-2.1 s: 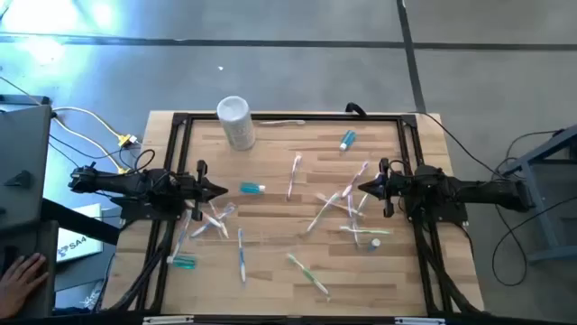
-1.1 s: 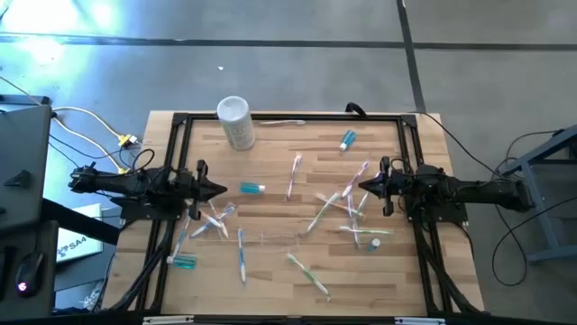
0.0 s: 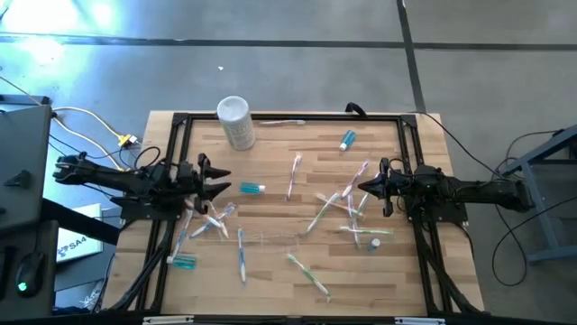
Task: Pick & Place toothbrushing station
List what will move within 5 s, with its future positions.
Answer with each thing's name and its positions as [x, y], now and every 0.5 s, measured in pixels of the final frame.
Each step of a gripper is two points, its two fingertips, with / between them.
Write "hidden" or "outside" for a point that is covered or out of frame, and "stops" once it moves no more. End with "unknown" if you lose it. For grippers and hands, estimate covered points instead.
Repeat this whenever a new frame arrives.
small blue mouthwash bottle: [252, 188] [252, 188] [252, 188] [252, 188] [252, 188] [252, 188] [253, 191] [254, 192] [257, 191] [278, 186] [303, 184]
robot's left gripper: [233, 173]/[233, 185] [262, 174]/[264, 190] [257, 178]/[260, 192] [254, 175]/[257, 188] [254, 175]/[257, 189] [256, 178]/[258, 192] [255, 180]/[256, 194] [252, 185]/[254, 198] [253, 188]/[254, 195] [280, 178]/[282, 185] [318, 189]/[317, 198]

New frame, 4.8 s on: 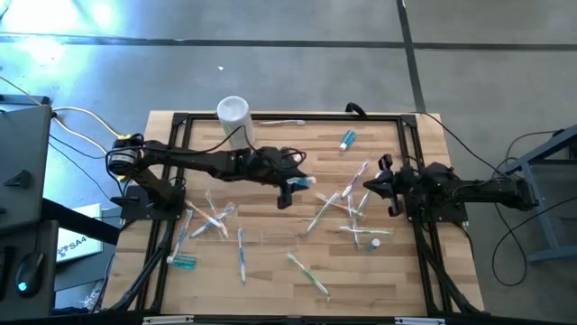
small blue mouthwash bottle: [302, 181] [306, 188] [309, 195] [313, 202] [310, 204] [308, 206] [309, 210] [310, 210] [309, 210] [308, 209] [300, 216]
robot's left gripper: [309, 179]/[310, 187] [320, 192]/[319, 201] [320, 197]/[318, 206] [319, 198]/[317, 207] [315, 202]/[314, 210] [311, 204]/[311, 211] [310, 205]/[310, 212] [310, 206]/[310, 213] [310, 206]/[309, 212] [313, 197]/[313, 209] [284, 184]/[285, 199]
robot's right gripper: [363, 185]/[363, 185] [365, 192]/[365, 191] [360, 184]/[359, 181] [342, 204]/[340, 187] [316, 210]/[315, 195] [314, 214]/[312, 200] [313, 219]/[310, 206] [310, 217]/[308, 207] [309, 213]/[308, 208] [311, 211]/[310, 206] [320, 207]/[319, 203]

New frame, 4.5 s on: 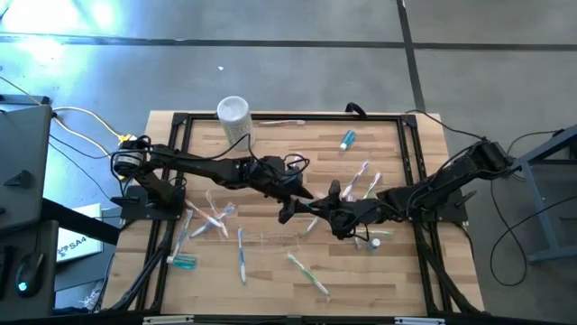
small blue mouthwash bottle: [308, 209] [300, 216] [292, 224] [288, 230] [290, 233] [292, 236] [291, 226] [295, 220] [300, 218] [303, 216] [306, 215]
clear plastic holder: [279, 242] [279, 242] [279, 242] [280, 242] [281, 241] [282, 240] [285, 232] [288, 227] [292, 225] [295, 222] [297, 221]
robot's left gripper: [313, 197]/[313, 209] [284, 184]/[285, 199] [237, 214]/[240, 228] [238, 224]/[241, 238] [250, 216]/[253, 229] [252, 203]/[254, 216] stops
robot's right gripper: [311, 211]/[310, 206] [320, 207]/[319, 203] [305, 226]/[303, 220] [292, 228]/[289, 223] [298, 229]/[295, 224] [299, 236]/[296, 231] [297, 223]/[294, 218] [300, 219]/[298, 214] [305, 218]/[303, 213] [310, 213]/[308, 208] [311, 215]/[309, 209]

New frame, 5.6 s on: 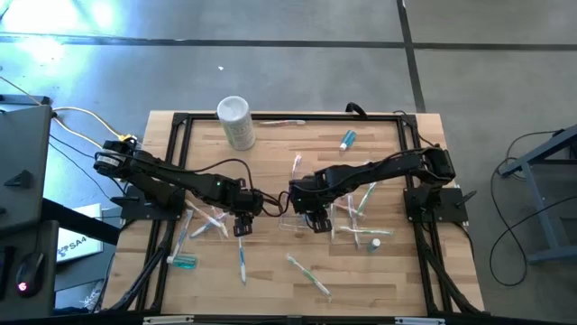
green and white toothbrush: [368, 193] [368, 193] [368, 193] [368, 193] [368, 193] [368, 193] [368, 193] [366, 191] [362, 187] [359, 183] [360, 176]
robot's right gripper: [311, 216]/[309, 207] [309, 208]/[308, 196] [340, 204]/[341, 192] [367, 197]/[370, 185] [373, 188]/[380, 179] [372, 191]/[373, 182] [374, 193]/[373, 185] [371, 195]/[369, 189] [385, 183]/[384, 182] [385, 171]/[385, 170] [373, 166]/[373, 165]

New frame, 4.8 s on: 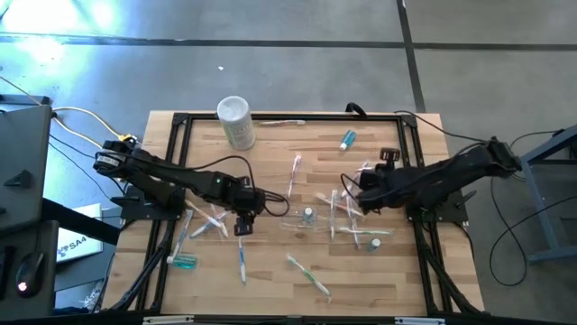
green and white toothbrush: [358, 181] [362, 169] [355, 176] [345, 185] [338, 176] [325, 173] [313, 186] [308, 192] stops
robot's left gripper: [253, 202]/[254, 216] [273, 196]/[274, 212] [300, 190]/[300, 207] [304, 189]/[304, 206] [303, 181]/[304, 197] [302, 182]/[302, 198] [294, 176]/[294, 191] [300, 167]/[300, 181] [307, 171]/[307, 186] [312, 169]/[312, 184] [316, 170]/[315, 185]
robot's right gripper: [377, 166]/[377, 166] [366, 164]/[367, 163] [354, 176]/[354, 176] [344, 187]/[344, 187] [342, 175]/[342, 175] [324, 173]/[324, 173] [311, 187]/[311, 187] [308, 196]/[308, 196] stops

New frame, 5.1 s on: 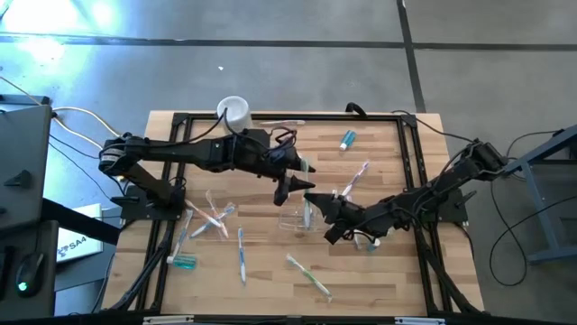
green and white toothbrush: [307, 193] [306, 195] [306, 195] [306, 192] [306, 191] [303, 192] [298, 192] [277, 198] [281, 203] [284, 202] [287, 205]
robot's left gripper: [316, 171]/[315, 184] [316, 178]/[316, 178] [315, 178]/[315, 178] [315, 177]/[315, 177] [315, 176]/[315, 176] [313, 177]/[313, 177] [309, 177]/[309, 177] [284, 174]/[284, 174] [292, 193]/[292, 193] [297, 201]/[297, 202] [297, 192]/[297, 193]
robot's right gripper: [306, 195]/[306, 195] [307, 197]/[306, 197] [307, 198]/[306, 197] [314, 195]/[314, 189] [328, 208]/[333, 199] [379, 143]/[394, 131] [378, 158]/[389, 148] stops

